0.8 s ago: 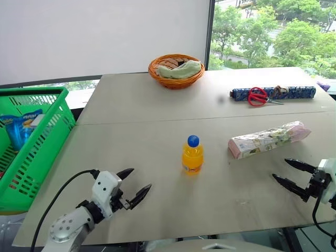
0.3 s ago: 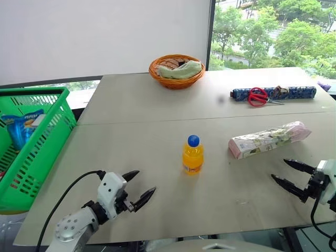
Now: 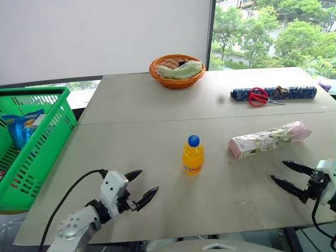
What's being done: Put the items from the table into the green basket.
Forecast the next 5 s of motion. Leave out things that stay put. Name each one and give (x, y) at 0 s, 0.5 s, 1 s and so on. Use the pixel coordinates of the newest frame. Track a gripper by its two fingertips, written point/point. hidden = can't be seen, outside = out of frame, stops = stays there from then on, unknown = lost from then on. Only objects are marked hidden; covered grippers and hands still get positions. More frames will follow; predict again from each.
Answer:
orange juice bottle with blue cap: (193, 155) (193, 155) (190, 156) (187, 157) (146, 117) (34, 90) (28, 125) (36, 162) (9, 193) hidden hidden
long pink floral package: (269, 140) (269, 140) (263, 137) (258, 135) (258, 135) (264, 138) (274, 144) (281, 149) (258, 137) (235, 130) (224, 127)
left gripper: (142, 170)/(159, 186) (170, 145)/(184, 164) (182, 147)/(195, 165) (191, 148)/(203, 166) (141, 110)/(159, 117) (26, 89)/(52, 92) (5, 91)/(38, 93) (49, 89)/(83, 94) (222, 112)/(231, 131) (229, 115)/(237, 136) (225, 119)/(232, 135)
right gripper: (282, 161)/(270, 176) (278, 152)/(271, 170) (273, 149)/(266, 168) (269, 147)/(262, 167) (247, 132)/(240, 154) (223, 112)/(218, 137) (221, 109)/(217, 134) (231, 114)/(225, 135) (280, 144)/(263, 156) (291, 148)/(269, 159) (293, 147)/(270, 157)

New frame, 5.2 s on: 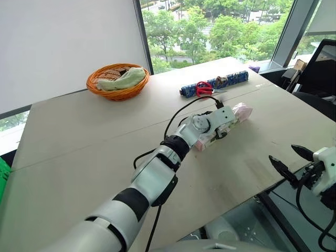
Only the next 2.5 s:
long pink floral package: (223, 127) (223, 127) (217, 119) (117, 64) (19, 96) (15, 125)
left gripper: (221, 120)/(227, 133) (218, 122)/(223, 135) (213, 111)/(219, 122) (105, 64)/(119, 70) outside (0, 108)/(8, 110)
right gripper: (291, 145)/(269, 156) (282, 144)/(262, 156) (285, 139)/(266, 154) (245, 113)/(232, 133) (213, 101)/(206, 124) (206, 100)/(200, 123)

